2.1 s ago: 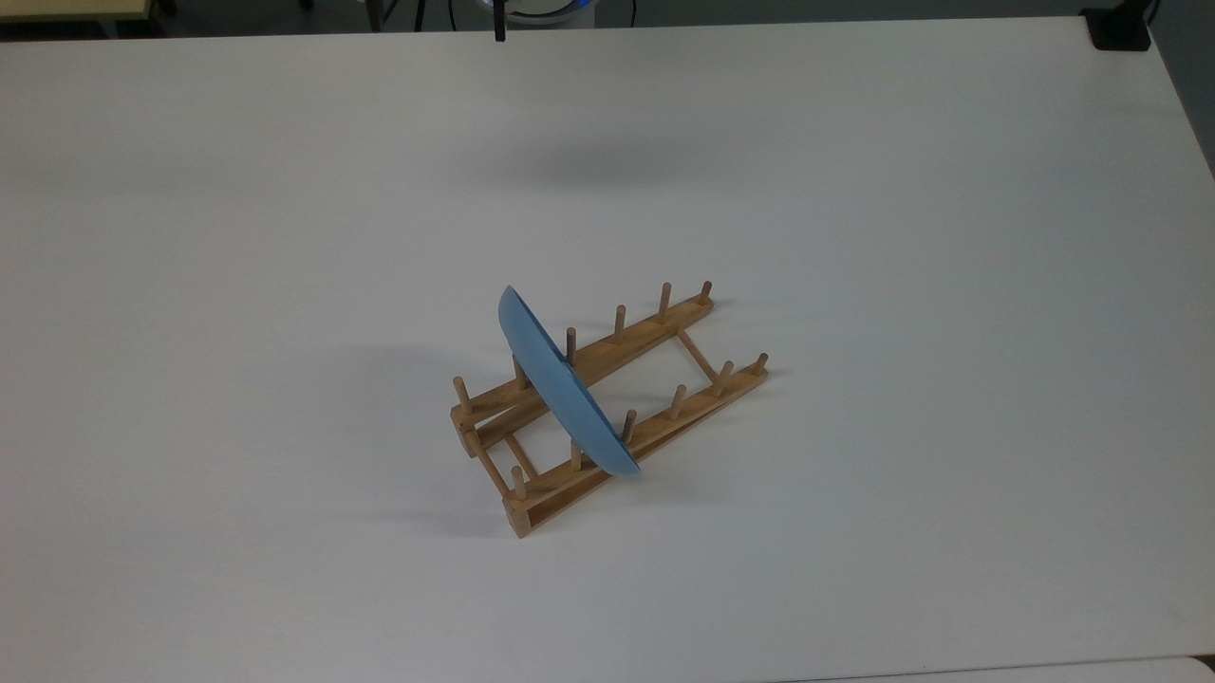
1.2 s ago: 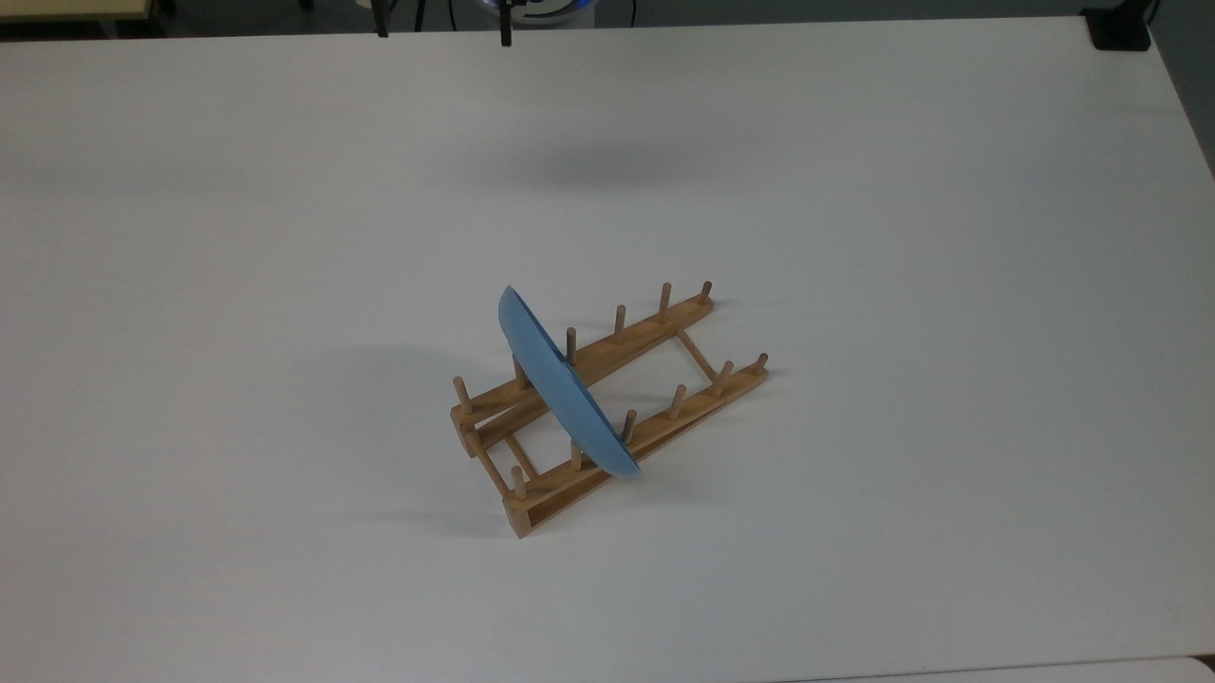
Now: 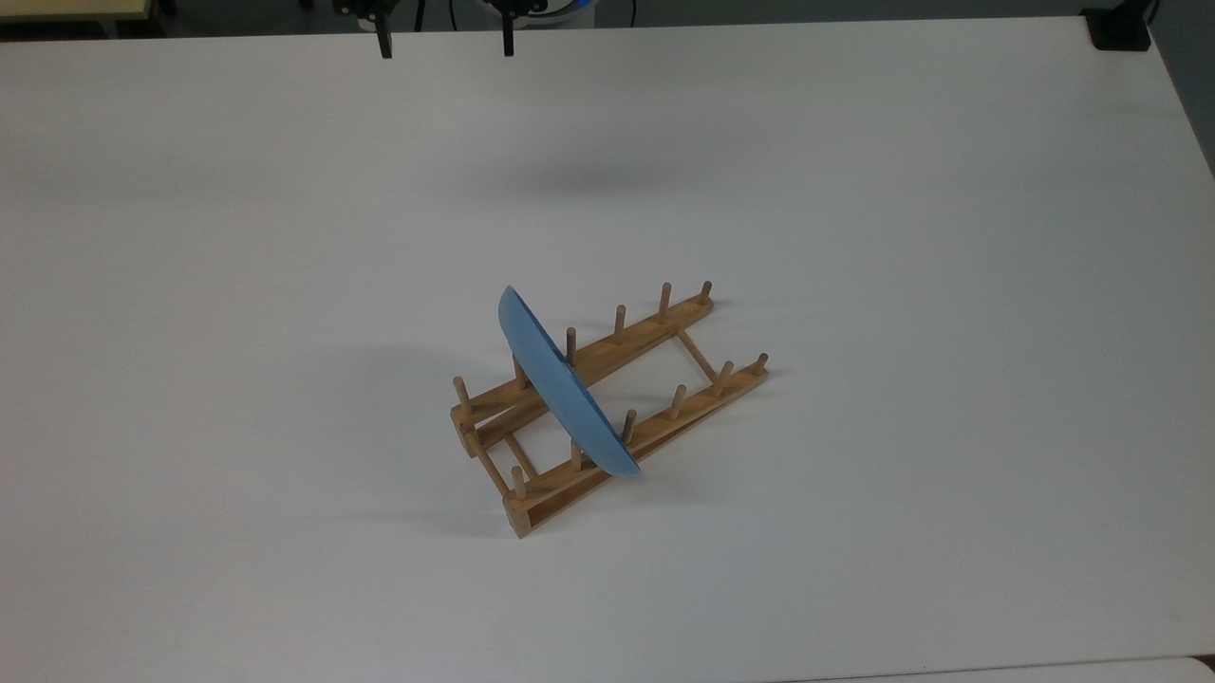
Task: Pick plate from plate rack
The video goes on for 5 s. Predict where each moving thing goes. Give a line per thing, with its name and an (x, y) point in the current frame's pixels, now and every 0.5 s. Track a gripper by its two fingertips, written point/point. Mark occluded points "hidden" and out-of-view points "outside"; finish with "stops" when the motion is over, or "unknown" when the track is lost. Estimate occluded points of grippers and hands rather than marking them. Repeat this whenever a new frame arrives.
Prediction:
wooden plate rack: (602, 402) (602, 402) (602, 402) (602, 402) (602, 402) (601, 403) (594, 404) (594, 404) (594, 404) (594, 404) (607, 429)
gripper: (395, 52)/(506, 52) (386, 118)/(500, 127) (407, 226)/(522, 242) (442, 293)/(547, 317) (466, 321)/(546, 339) (473, 324)/(537, 339) (488, 327)/(531, 337) (500, 325)/(528, 331) (480, 320)/(528, 330) (477, 324)/(549, 340) (503, 350)/(525, 355)

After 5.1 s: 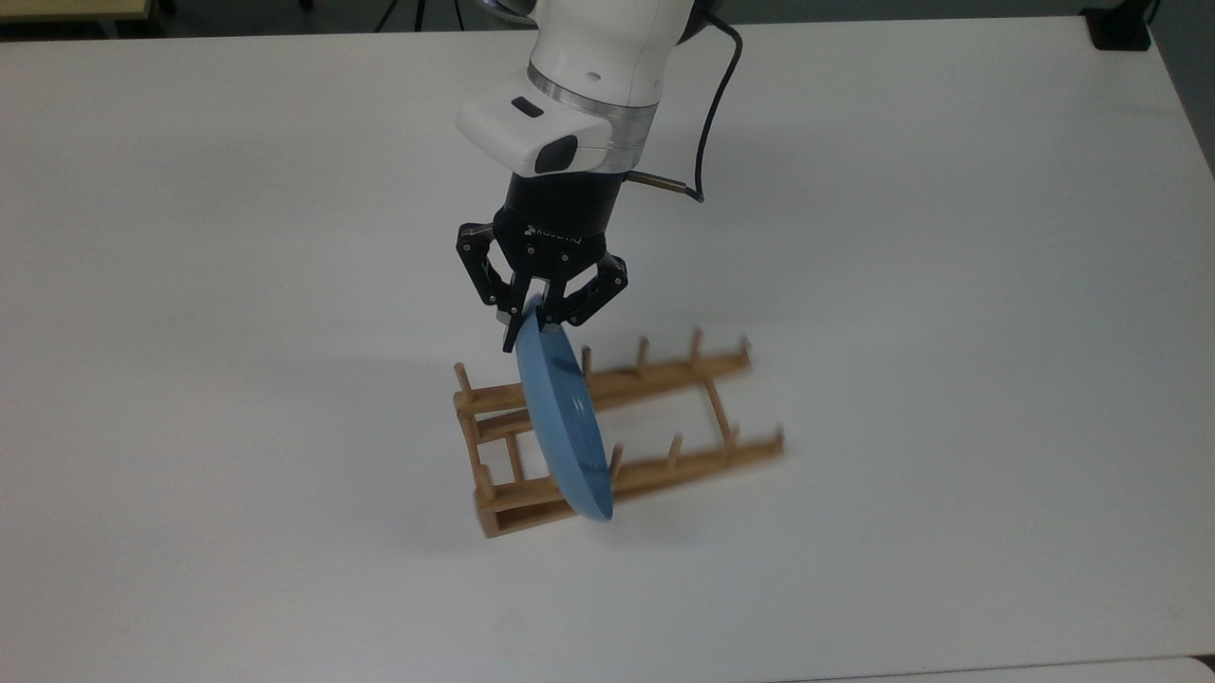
blue plate: (564, 410) (553, 405) (529, 345) (485, 222) (428, 140) (399, 147) (401, 192) (402, 207) (403, 214) stops
wooden plate rack: (609, 434) (615, 457) (609, 460) stops
gripper: (506, 351)/(522, 355) (505, 351)/(517, 354) (463, 299)/(476, 303) (409, 153)/(422, 154) (333, 100)/(345, 97) (324, 132)/(334, 129) (329, 197)/(338, 194) (319, 205)/(333, 202) (283, 213)/(356, 199) (261, 171)/(347, 171) (309, 13)/(405, 24)

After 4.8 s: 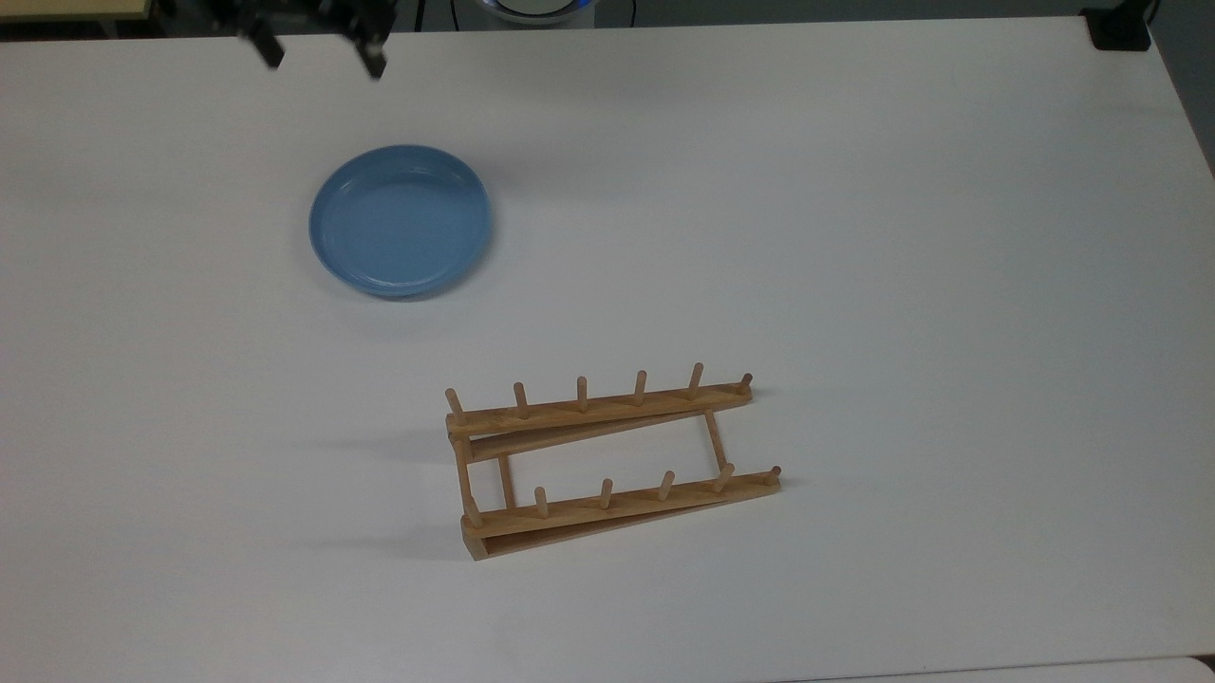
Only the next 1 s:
gripper: (285, 64)/(379, 74) outside (330, 6)/(438, 27)

